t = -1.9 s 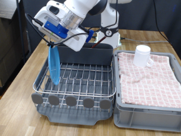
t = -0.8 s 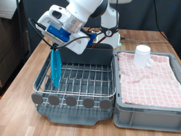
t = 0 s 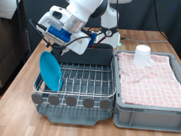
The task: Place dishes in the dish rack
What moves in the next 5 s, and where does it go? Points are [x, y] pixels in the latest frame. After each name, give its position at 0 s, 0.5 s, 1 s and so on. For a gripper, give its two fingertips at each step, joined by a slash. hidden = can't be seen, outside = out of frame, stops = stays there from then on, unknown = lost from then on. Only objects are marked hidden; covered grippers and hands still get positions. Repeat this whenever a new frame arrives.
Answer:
gripper: [49, 48]/[58, 53] [46, 46]/[65, 53] [45, 38]/[66, 44] [48, 30]/[70, 37] [78, 39]/[99, 41] [86, 38]/[108, 40] [106, 26]/[127, 29] [129, 17]/[149, 21] [134, 18]/[154, 21] [152, 13]/[172, 14] [161, 10]/[180, 11]

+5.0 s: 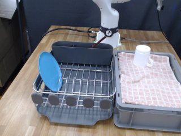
gripper: [161, 10]/[180, 11] [159, 22]/[176, 22] [160, 32]/[175, 31] [157, 41]/[171, 38] [156, 51]/[169, 48] [152, 56]/[164, 53] [148, 60]/[159, 55] [146, 62]/[157, 57] [146, 63]/[154, 59] [149, 61]/[150, 61] [150, 60]/[151, 59]

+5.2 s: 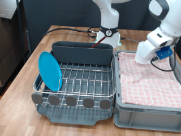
white mug: [145, 53] [145, 50] [145, 48] [138, 50] [132, 54] [128, 56] [122, 58] [118, 65] [114, 74] [111, 83] [109, 92]
gripper: [150, 58]/[151, 58] [152, 54]/[153, 54] [150, 51]/[152, 51] [148, 53]/[150, 53] [135, 57]/[137, 57] [133, 60]/[135, 60] [125, 61]/[127, 62] [120, 67]/[122, 67] [118, 77]/[120, 77] [114, 86]/[116, 86] [110, 95]/[113, 95]

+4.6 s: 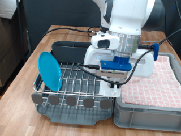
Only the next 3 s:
white mug: [110, 85] [109, 94] [107, 102] [106, 107] [105, 111] stops
gripper: [113, 87]/[115, 88] [110, 97]/[112, 97] [109, 105]/[111, 105] [109, 109]/[112, 109] [102, 108]/[119, 108] [101, 101]/[125, 100] [102, 89]/[127, 88]

